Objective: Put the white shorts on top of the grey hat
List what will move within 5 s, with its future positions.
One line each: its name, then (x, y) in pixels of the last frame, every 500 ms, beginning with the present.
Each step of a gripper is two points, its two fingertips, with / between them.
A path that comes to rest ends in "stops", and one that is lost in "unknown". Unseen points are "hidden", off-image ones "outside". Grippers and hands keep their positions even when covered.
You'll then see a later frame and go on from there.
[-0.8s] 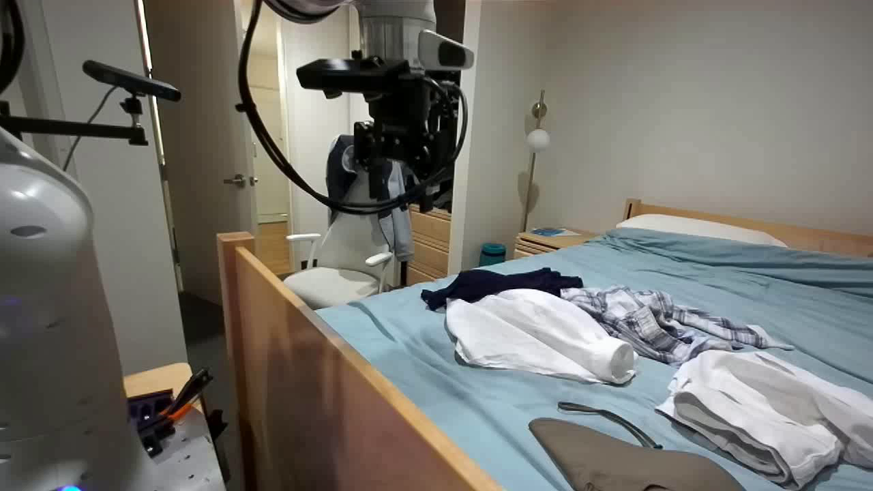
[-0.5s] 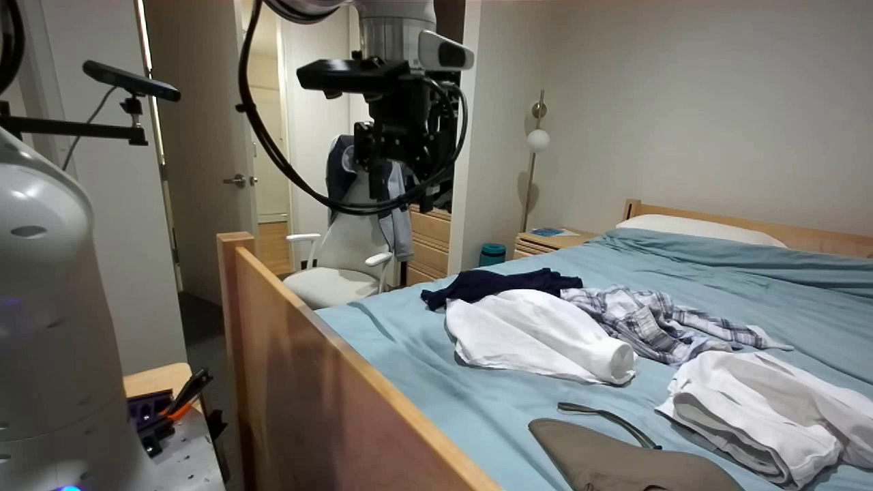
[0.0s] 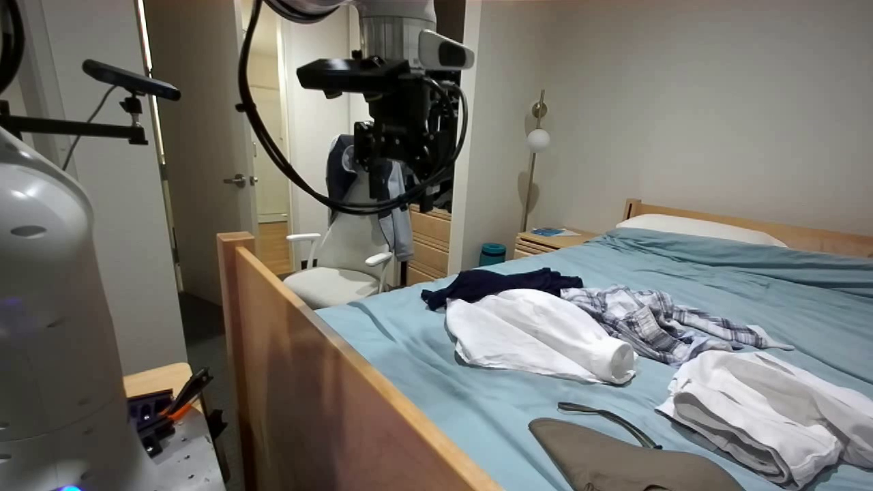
gripper: (424, 211)/(379, 199) (426, 211)/(381, 199) (499, 210)/(450, 201) (538, 247)/(491, 234) (553, 249)/(505, 236) (653, 286)/(597, 270) (725, 351)/(660, 332) (738, 384)/(674, 366) (740, 409)/(675, 391) (719, 404)/(685, 394) (704, 392)/(695, 390)

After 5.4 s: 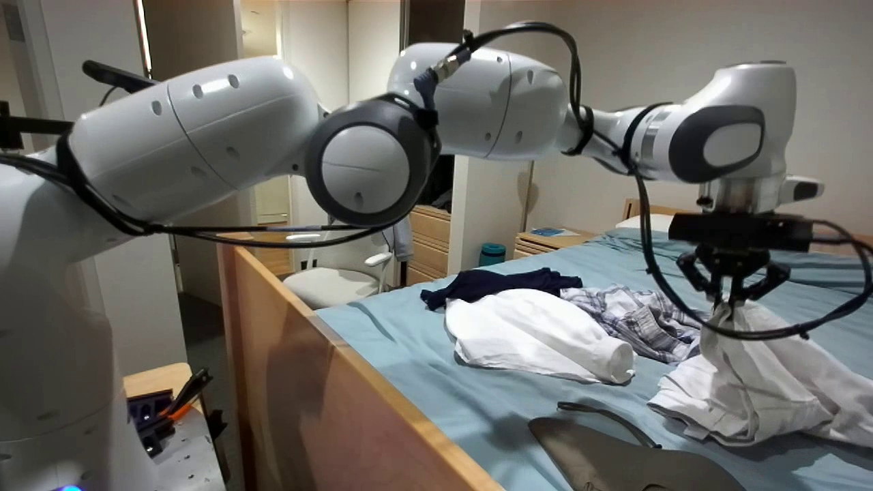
white shorts: (768, 385) (737, 299) (673, 246) (641, 249) (686, 293) (728, 354) (755, 403) (752, 422) (729, 447) stops
gripper: (728, 319)/(719, 318) (718, 182)/(709, 181) (657, 109)/(650, 109) (652, 97)/(645, 98) (726, 153)/(717, 153) (818, 259)/(807, 255) outside/(869, 349) outside outside outside (794, 215)/(738, 197)

